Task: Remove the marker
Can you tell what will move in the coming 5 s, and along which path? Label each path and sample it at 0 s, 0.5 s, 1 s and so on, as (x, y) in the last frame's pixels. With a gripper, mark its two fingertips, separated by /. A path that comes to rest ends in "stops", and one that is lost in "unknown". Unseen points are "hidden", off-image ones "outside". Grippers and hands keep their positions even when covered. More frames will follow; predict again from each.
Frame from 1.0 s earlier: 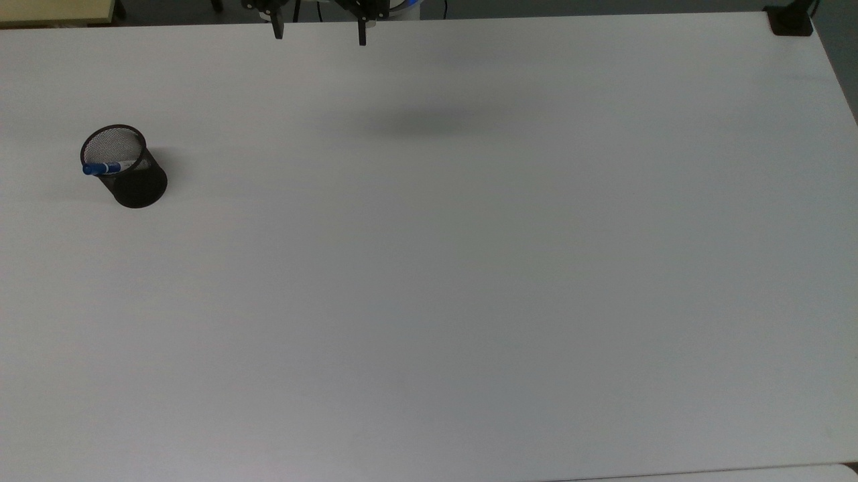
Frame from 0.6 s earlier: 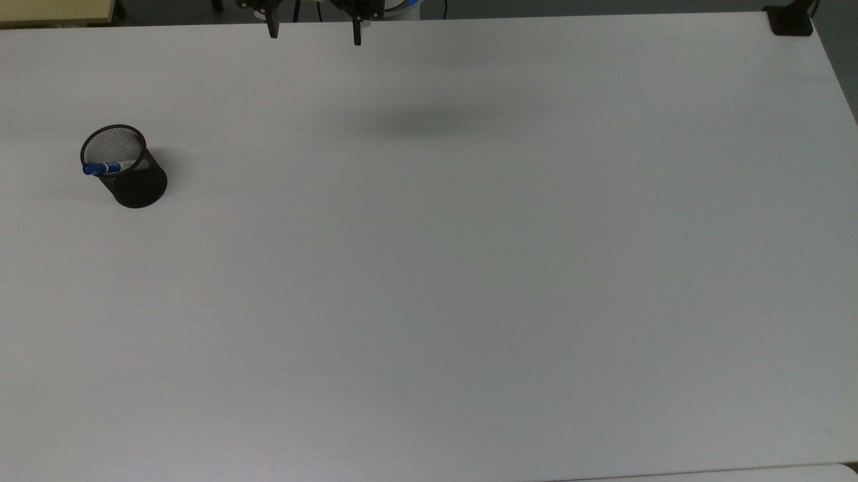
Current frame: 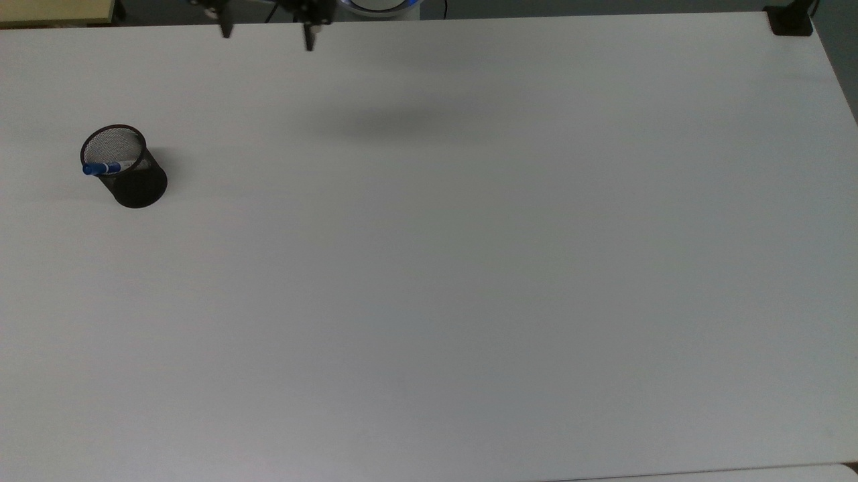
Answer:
blue and white marker: (117, 166) (117, 166) (117, 166) (118, 166) (116, 165) (111, 163) (106, 162) (106, 162) (105, 163) (98, 162) (98, 149)
black mesh pen cup: (123, 166) (123, 166) (123, 166) (125, 165) (126, 164) (125, 165) (125, 167) (125, 167) (118, 166) (105, 165) (108, 164)
gripper: (231, 34)/(307, 45) (102, 81)/(175, 98) (51, 132)/(118, 150) (81, 174)/(114, 182) (82, 177)/(111, 183) (67, 169)/(108, 177) (42, 156)/(92, 171) (54, 152)/(92, 166) (75, 160)/(94, 168) (85, 166)/(96, 171) (70, 147)/(83, 151)

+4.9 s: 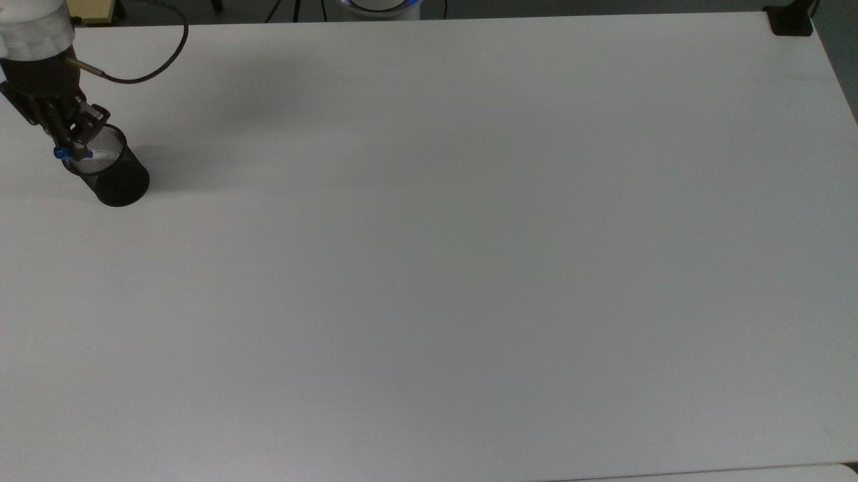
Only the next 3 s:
blue and white marker: (84, 153) (153, 134) (247, 121) (290, 144) (313, 166) stops
gripper: (68, 152)/(80, 157) (141, 137)/(155, 140) (234, 139)/(247, 140) (293, 171)/(308, 170) (289, 176)/(340, 174) (323, 108)/(393, 106) (317, 33)/(394, 36)

